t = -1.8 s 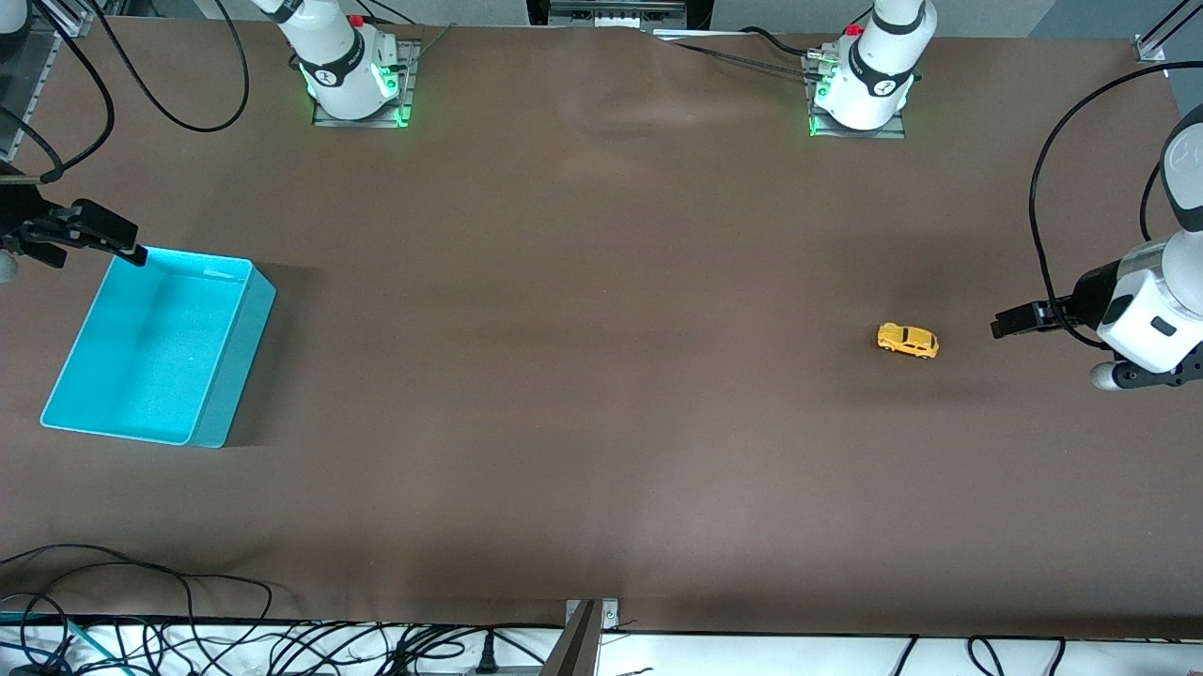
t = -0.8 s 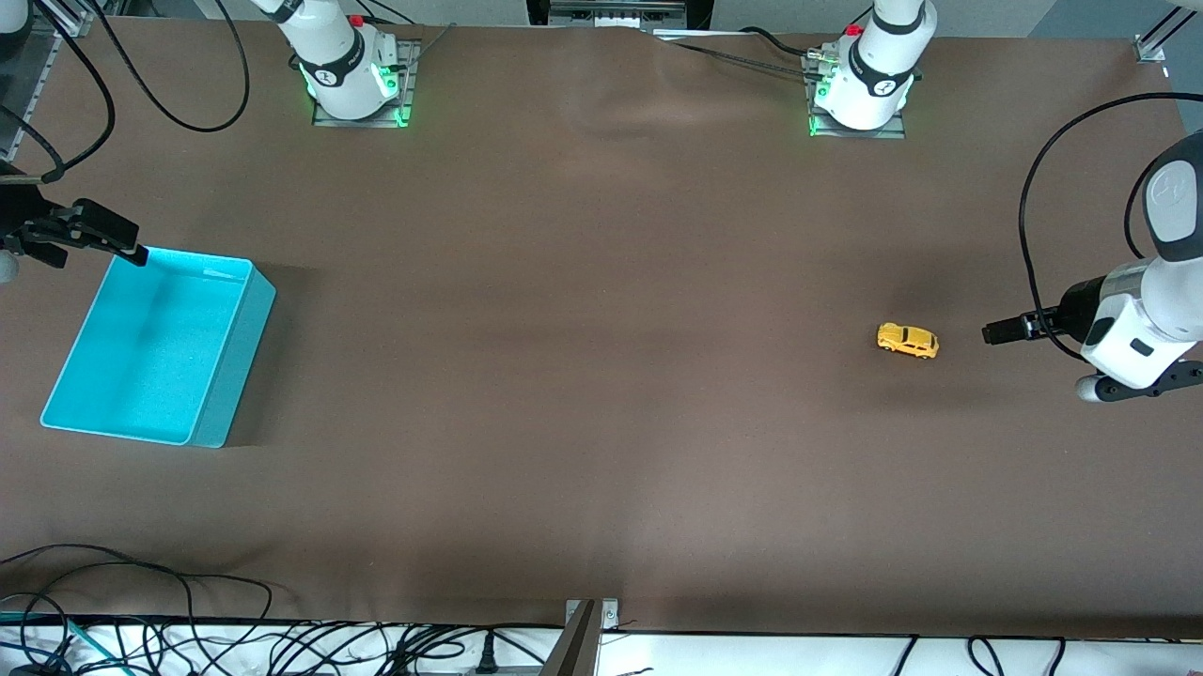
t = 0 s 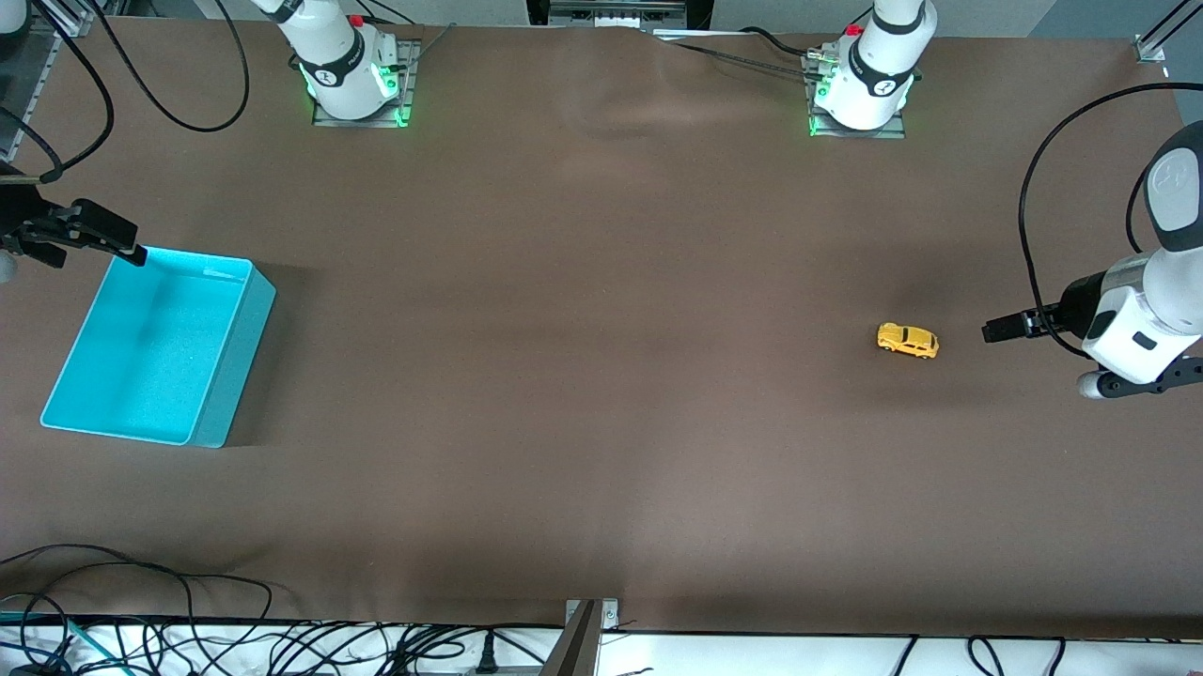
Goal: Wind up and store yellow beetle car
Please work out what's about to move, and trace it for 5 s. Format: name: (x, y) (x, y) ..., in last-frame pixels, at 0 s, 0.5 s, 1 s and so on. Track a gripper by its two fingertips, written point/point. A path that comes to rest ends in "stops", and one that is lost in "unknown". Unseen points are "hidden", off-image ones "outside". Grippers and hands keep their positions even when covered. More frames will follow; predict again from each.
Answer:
robot's left gripper: (987, 334)/(1048, 322) (986, 334)/(1047, 323) (986, 334)/(1046, 323) (985, 334)/(1046, 323) (984, 334)/(1045, 323) (985, 335)/(1045, 321) (978, 370)/(1016, 327) (965, 394)/(970, 341) (941, 375)/(939, 326) (927, 364)/(922, 319) (919, 366)/(914, 322)

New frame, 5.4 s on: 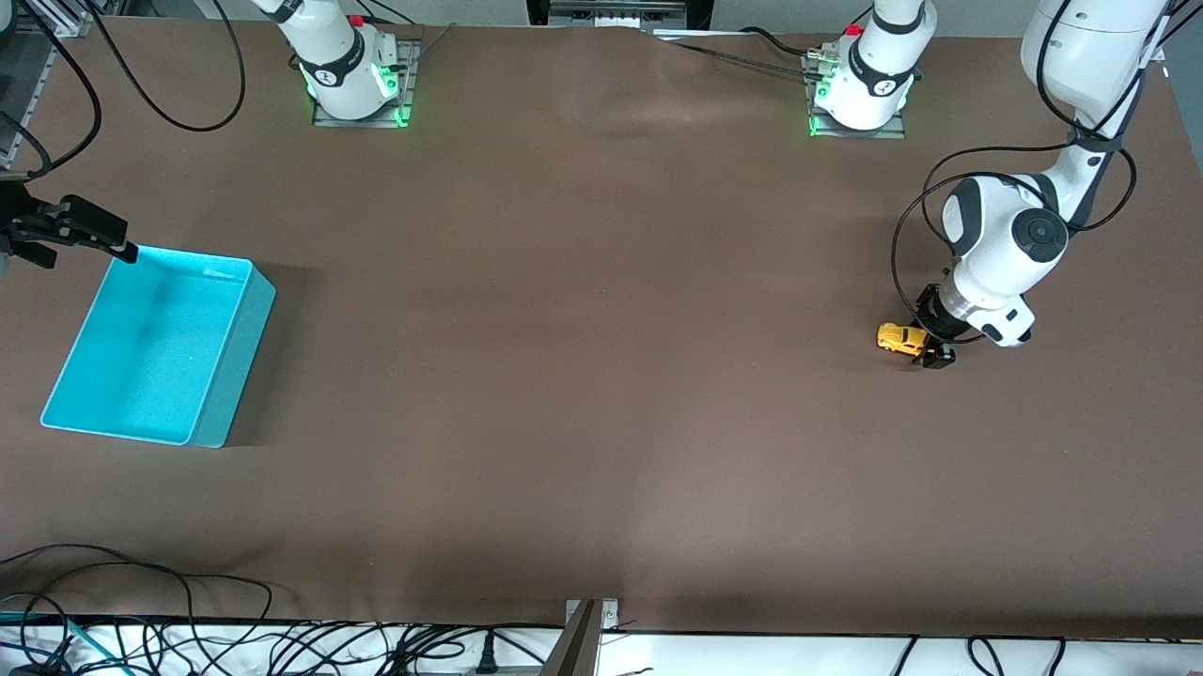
yellow toy beetle car: (908, 340) (908, 351) (865, 334) (859, 330) (861, 330) (894, 334) (920, 336) (934, 338) (936, 338) (883, 337) (821, 337)
robot's left gripper: (916, 364)/(912, 330) (919, 364)/(913, 343) (863, 344)/(863, 323) (864, 342)/(863, 320) (865, 342)/(864, 320) (903, 345)/(899, 324) (931, 347)/(928, 326) (944, 349)/(940, 327) (946, 349)/(942, 328) (948, 351)/(942, 322) (949, 359)/(941, 315)
robot's right gripper: (56, 260)/(131, 256) (58, 261)/(130, 255) (58, 261)/(131, 256) (49, 263)/(121, 257) (51, 263)/(122, 257) (57, 265)/(129, 257) (90, 266)/(163, 257) stops

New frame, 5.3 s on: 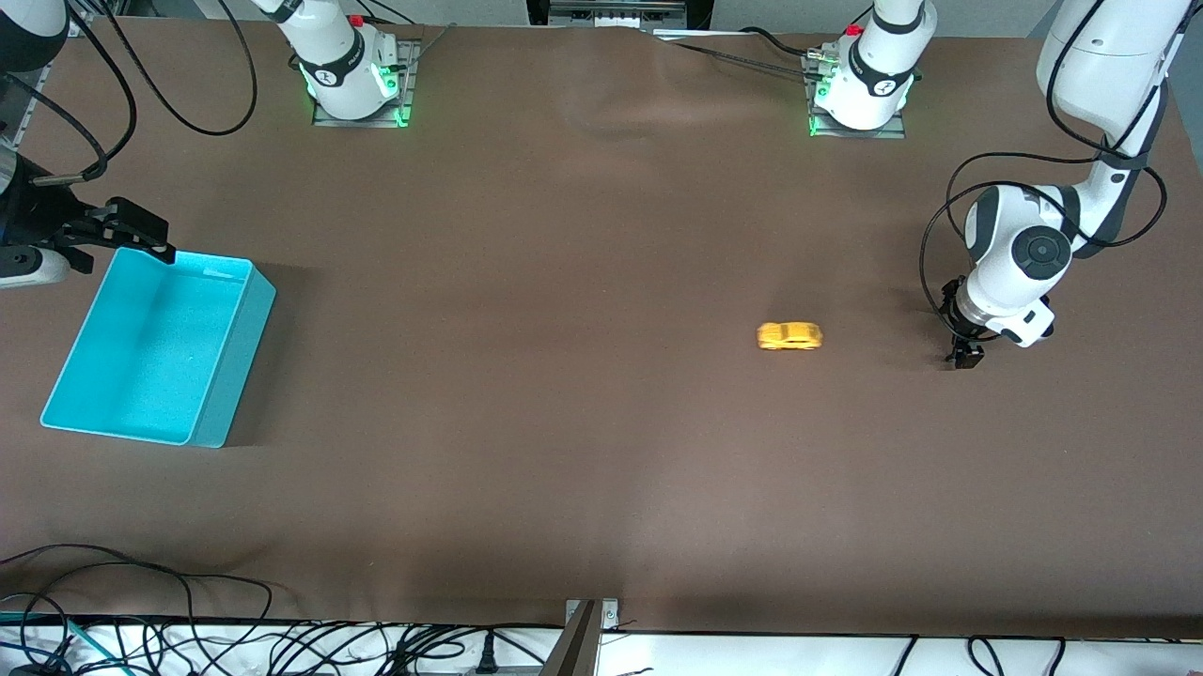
yellow toy beetle car: (789, 336) (562, 340) (373, 344) (327, 347) (291, 349) stops
robot's left gripper: (950, 360)/(942, 316) (955, 366)/(947, 322) (973, 380)/(970, 332) (1004, 405)/(1015, 351) (1025, 395)/(1062, 349) (992, 374)/(1053, 349) (988, 355)/(1057, 343) stops
robot's right gripper: (93, 265)/(168, 256) (92, 265)/(167, 256) (92, 265)/(167, 257) (87, 268)/(161, 260) (98, 274)/(170, 264) (133, 278)/(202, 264) (198, 320)/(258, 300) (237, 347)/(280, 310) (255, 374)/(281, 328) (277, 379)/(294, 334) (284, 372)/(294, 344)

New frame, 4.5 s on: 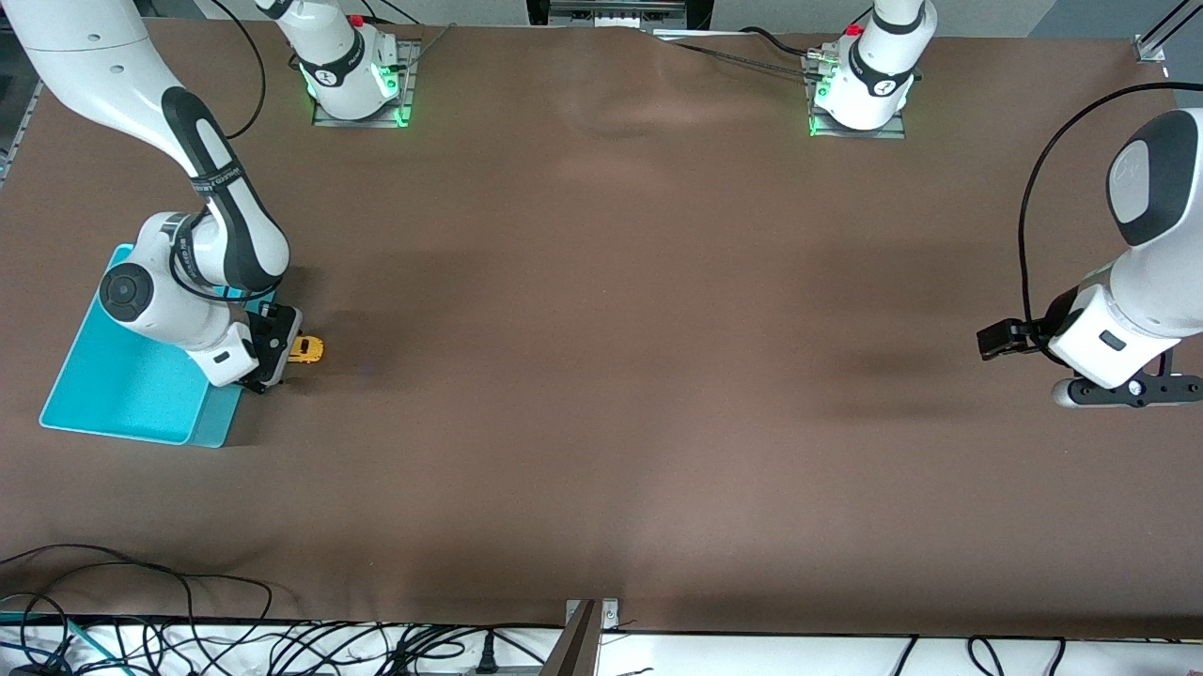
yellow toy beetle car: (291, 349) (290, 357) (296, 353) (241, 327) (185, 301) (170, 294) (178, 299) (185, 304) stops
robot's right gripper: (277, 380)/(294, 334) (283, 373)/(294, 342) (293, 365)/(299, 342) (271, 326)/(276, 301) (172, 309)/(171, 284) (165, 313)/(161, 290) (191, 316)/(186, 295) (191, 317)/(186, 295) (179, 328)/(171, 283) (140, 336)/(135, 284) (116, 318)/(132, 259)

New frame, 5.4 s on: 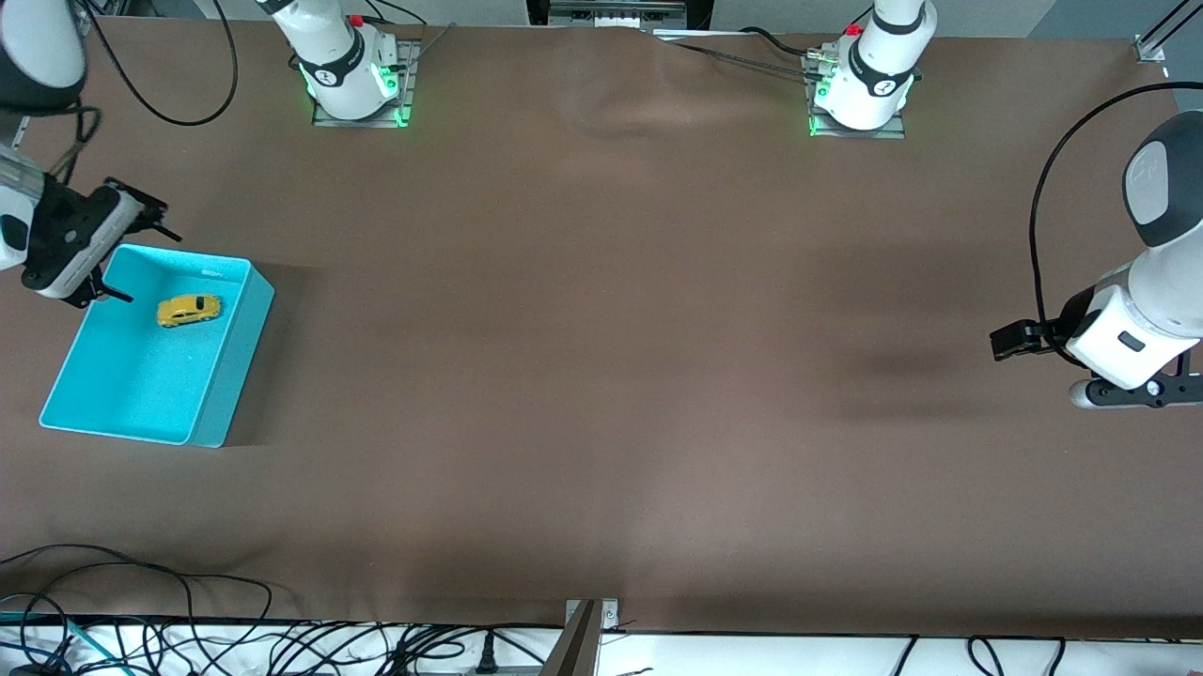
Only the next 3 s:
robot's right gripper: (130, 297)/(175, 242) (167, 299)/(235, 273) (135, 264)/(206, 252) (126, 245)/(197, 235) (117, 245)/(189, 236) (118, 244)/(191, 238) (103, 233)/(177, 229)

